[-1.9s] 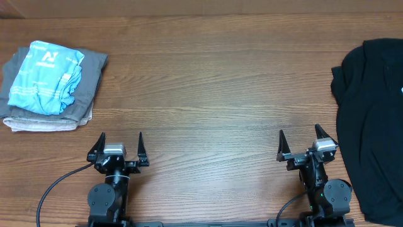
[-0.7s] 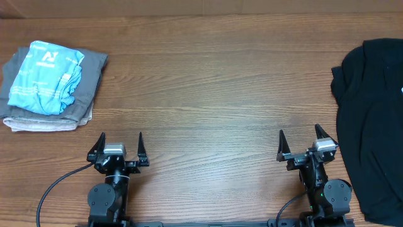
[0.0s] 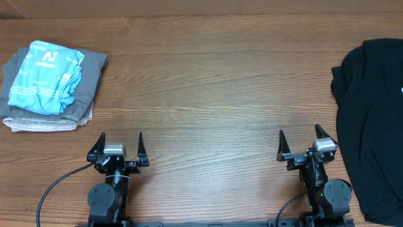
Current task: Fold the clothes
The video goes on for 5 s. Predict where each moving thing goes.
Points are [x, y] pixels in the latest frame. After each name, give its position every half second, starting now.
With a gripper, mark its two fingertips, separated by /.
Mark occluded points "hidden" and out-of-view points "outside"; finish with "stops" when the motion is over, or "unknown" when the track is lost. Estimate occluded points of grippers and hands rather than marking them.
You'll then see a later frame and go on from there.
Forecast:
robot's right gripper: [280, 132]/[315, 126] [280, 132]/[315, 126] [280, 132]/[315, 126] [280, 132]/[315, 126] [280, 132]/[314, 126] [270, 137]/[301, 123] [305, 123]/[343, 115] [315, 65]/[360, 68] [355, 40]/[395, 55] [375, 72]/[394, 83] [360, 83]/[375, 93]

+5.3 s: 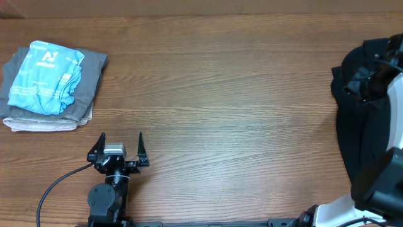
robot's right gripper: [344, 91]/[358, 100] [337, 90]/[348, 98] [330, 76]/[341, 80] [333, 76]/[343, 79] [329, 88]/[341, 91] [329, 90]/[341, 93] [331, 90]/[341, 93] [335, 92]/[335, 92] [348, 75]/[349, 75] [360, 77]/[360, 77] [353, 74]/[353, 74]

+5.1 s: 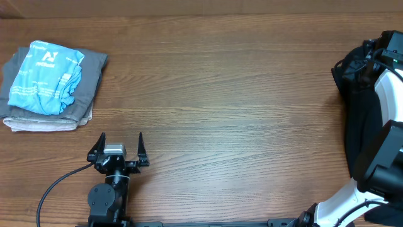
black polo shirt with white logo: [374, 120] [376, 119] [370, 110] [365, 102] [359, 93] [300, 92] [265, 97] [252, 101] [252, 102] [251, 102] [248, 104]
robot's right gripper: [353, 75]/[353, 75] [361, 67]/[361, 67] [393, 35]/[393, 35] [396, 19]/[396, 19] [342, 3]/[342, 3] [247, 25]/[247, 25] [189, 62]/[189, 62] [157, 86]/[157, 86] [188, 62]/[188, 62] [188, 61]/[188, 61] [180, 73]/[180, 73]

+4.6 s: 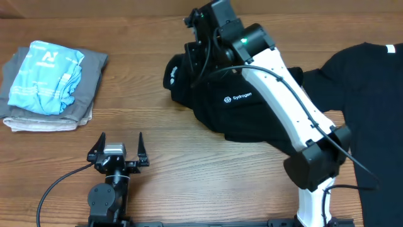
black polo shirt with white logo: [251, 102] [247, 105] [242, 105] [237, 109] [235, 113] stops
robot's right gripper: [185, 64]/[185, 64] [176, 76]/[176, 76] [157, 107]/[157, 107] [142, 127]/[143, 127] [147, 135]/[150, 133] [140, 137]/[156, 128] [200, 125]/[201, 125] [231, 143]/[231, 143] [241, 151]/[241, 151] [235, 144]/[235, 144] [233, 141]/[233, 141]

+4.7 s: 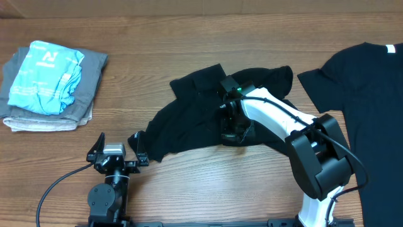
robot's right gripper: [233, 141]/[233, 141] [235, 143]/[236, 143] [241, 146]/[241, 146] [239, 141]/[239, 141] [236, 137]/[236, 137] [239, 138]/[239, 138] [232, 135]/[232, 135] [227, 135]/[227, 135] [229, 137]/[230, 137] stops

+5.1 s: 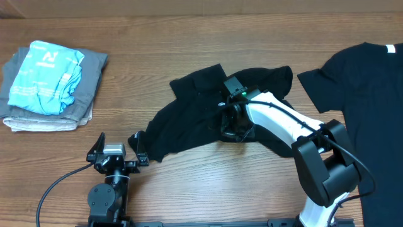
robot's right gripper: [232, 138]/[232, 138] [237, 147]/[237, 147] [256, 161]/[257, 161] [240, 150]/[241, 150] [230, 149]/[232, 149] [226, 147]/[236, 149] [230, 145]/[233, 145] [229, 140]/[229, 140] [226, 125]/[227, 125] [230, 118]/[232, 118] [227, 120]/[245, 122]

